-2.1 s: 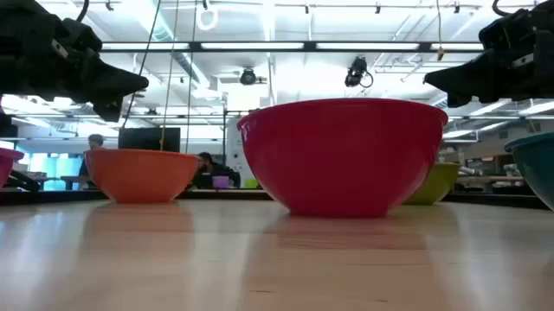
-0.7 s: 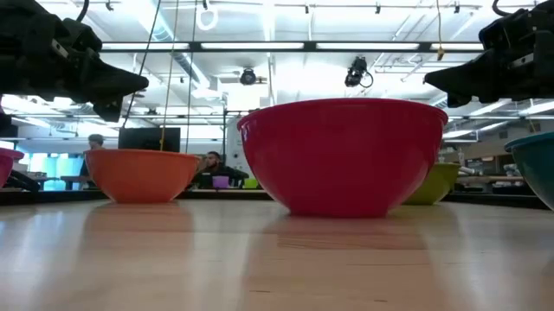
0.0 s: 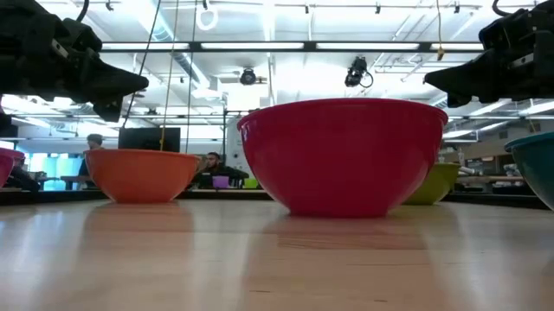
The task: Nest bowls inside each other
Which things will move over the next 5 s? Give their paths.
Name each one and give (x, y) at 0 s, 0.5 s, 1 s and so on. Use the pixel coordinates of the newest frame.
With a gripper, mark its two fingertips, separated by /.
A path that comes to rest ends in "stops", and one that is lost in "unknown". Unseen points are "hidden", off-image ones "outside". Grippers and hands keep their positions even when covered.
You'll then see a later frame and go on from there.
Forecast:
robot's left gripper: (145, 83)/(145, 82) (145, 83)/(145, 82) (149, 52)/(149, 51) (156, 65)/(156, 63) (175, 58)/(175, 56) (178, 75)/(179, 74) (180, 102)/(188, 87) (181, 104)/(190, 89) (180, 106)/(189, 91) (170, 115)/(179, 102) (167, 124)/(178, 112)
robot's right gripper: (425, 80)/(424, 82) (425, 81)/(424, 82) (425, 81)/(423, 82) (414, 88)/(414, 89) (399, 61)/(399, 64) (343, 45)/(343, 47) (304, 66)/(304, 69) (289, 83)/(290, 85) (284, 84)/(287, 93) (324, 85)/(330, 93) (346, 86)/(353, 93)

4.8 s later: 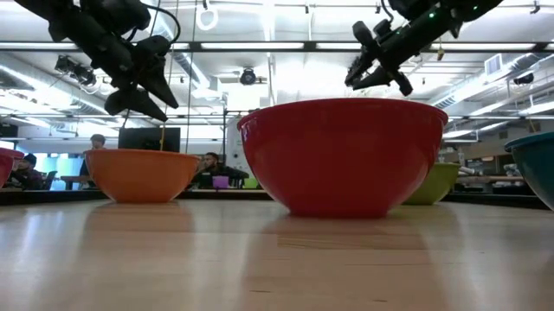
robot's left gripper: (167, 118)/(177, 106) (173, 137)/(185, 126) (187, 135)/(199, 121) (201, 107)/(210, 95) (188, 120)/(194, 112) (191, 152)/(200, 144) (193, 144)/(200, 141) (190, 127)/(198, 126) (172, 156)/(182, 157) (176, 155)/(185, 155) (177, 116)/(186, 113)
robot's right gripper: (345, 83)/(352, 90) (346, 93)/(353, 99) (347, 94)/(354, 100) (346, 93)/(354, 100) (342, 89)/(349, 96) (346, 96)/(354, 102) (346, 96)/(353, 103) (345, 95)/(352, 102) (345, 95)/(352, 102) (343, 94)/(350, 101) (289, 107)/(296, 116)

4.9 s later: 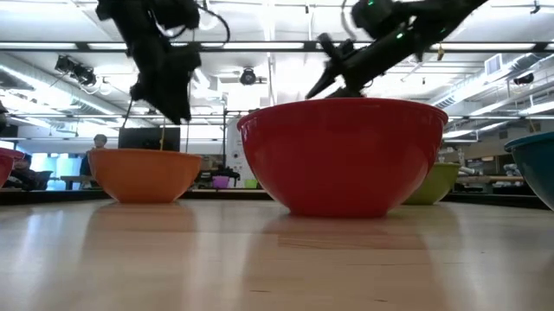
orange bowl: (145, 175) (145, 175) (145, 175) (145, 175) (145, 175) (145, 175) (148, 173) (151, 171) (152, 169) (151, 165) (152, 164)
robot's left gripper: (180, 122)/(189, 119) (150, 119)/(161, 117) (145, 124)/(152, 124) (143, 125)/(146, 125) (157, 132)/(161, 132) (184, 147)/(188, 144) (183, 121)/(189, 114) (167, 121)/(175, 117) (169, 142)/(175, 137) (168, 141)/(174, 135) (169, 122)/(176, 114)
robot's right gripper: (302, 101)/(308, 110) (246, 122)/(254, 130) (211, 138)/(220, 145) (203, 151)/(216, 160) (194, 142)/(211, 157) (202, 153)/(219, 166) (200, 153)/(218, 166) (192, 157)/(209, 171) (193, 165)/(209, 177) (200, 168)/(207, 174) (208, 172)/(208, 173)

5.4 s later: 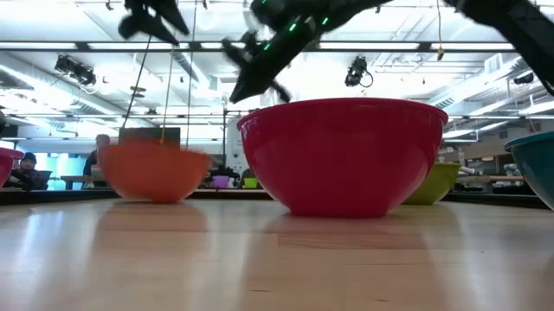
orange bowl: (154, 173) (154, 173) (155, 173) (153, 173) (152, 174) (150, 174) (153, 174) (156, 171) (196, 139) (257, 103) (317, 73)
robot's left gripper: (179, 44)/(188, 34) (174, 44)/(184, 35) (173, 128)/(183, 122) (166, 159)/(173, 155) (163, 167)/(169, 162) (175, 156)/(182, 150) (173, 151)/(179, 146) (179, 142)/(186, 135) (181, 83)/(188, 70) (185, 47)/(192, 35) (210, 54)/(218, 41)
robot's right gripper: (232, 100)/(232, 100) (277, 103)/(280, 105) (239, 148)/(251, 155) (219, 166)/(234, 176) (218, 163)/(232, 173) (204, 134)/(216, 146) (202, 155)/(215, 166) (208, 160)/(210, 161) (235, 131)/(236, 132) (286, 69)/(287, 70) (345, 55)/(346, 58)

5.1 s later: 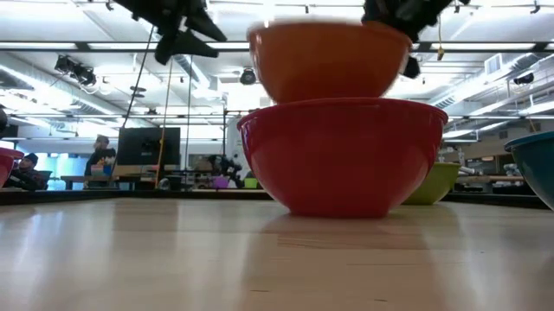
large red bowl: (342, 156) (342, 156) (343, 156) (343, 156) (343, 156) (343, 156) (350, 157) (362, 157) (367, 157) stops
lime green bowl: (420, 183) (420, 183) (420, 183) (420, 183) (407, 151) (394, 119) hidden hidden hidden hidden hidden
robot's left gripper: (218, 53)/(226, 40) (241, 69)/(251, 54) (243, 52)/(251, 33) (216, 42)/(222, 21) (212, 47)/(220, 27) (202, 60)/(212, 42) (202, 60)/(212, 43) (202, 59)/(211, 41) (170, 54)/(177, 31) (170, 46)/(177, 24) (174, 42)/(182, 20)
robot's right gripper: (355, 70)/(356, 72) (366, 120)/(370, 124) (350, 74)/(364, 93) (397, 131)/(412, 135) (402, 176)/(412, 174) (389, 132)/(390, 132) (332, 49)/(333, 51) (344, 95)/(357, 115) (484, 52)/(497, 76) outside outside

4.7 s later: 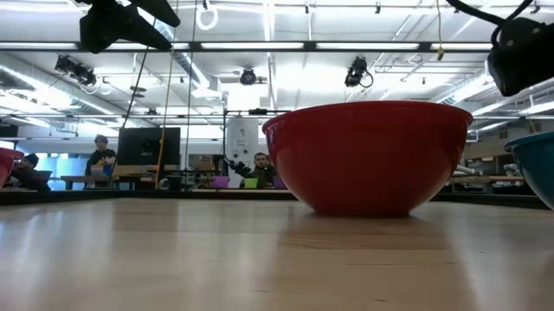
small pink bowl: (5, 168) (5, 168) (5, 168) (5, 168) (5, 168) (5, 168) (5, 168) (5, 168) (5, 168) (7, 177) (21, 185)
robot's left gripper: (171, 46)/(178, 24) (176, 43)/(185, 22) (189, 46)/(199, 25) (123, 61)/(119, 28) outside (31, 102)/(17, 74) (122, 73)/(125, 51) (128, 51)/(130, 23) (110, 55)/(110, 24) (91, 66)/(91, 36) (73, 88)/(79, 67)
robot's right gripper: outside outside (393, 130)/(398, 133) (370, 91)/(391, 111) (355, 42)/(373, 75) outside/(237, 37) outside/(126, 11) outside outside outside (9, 156)/(10, 153)

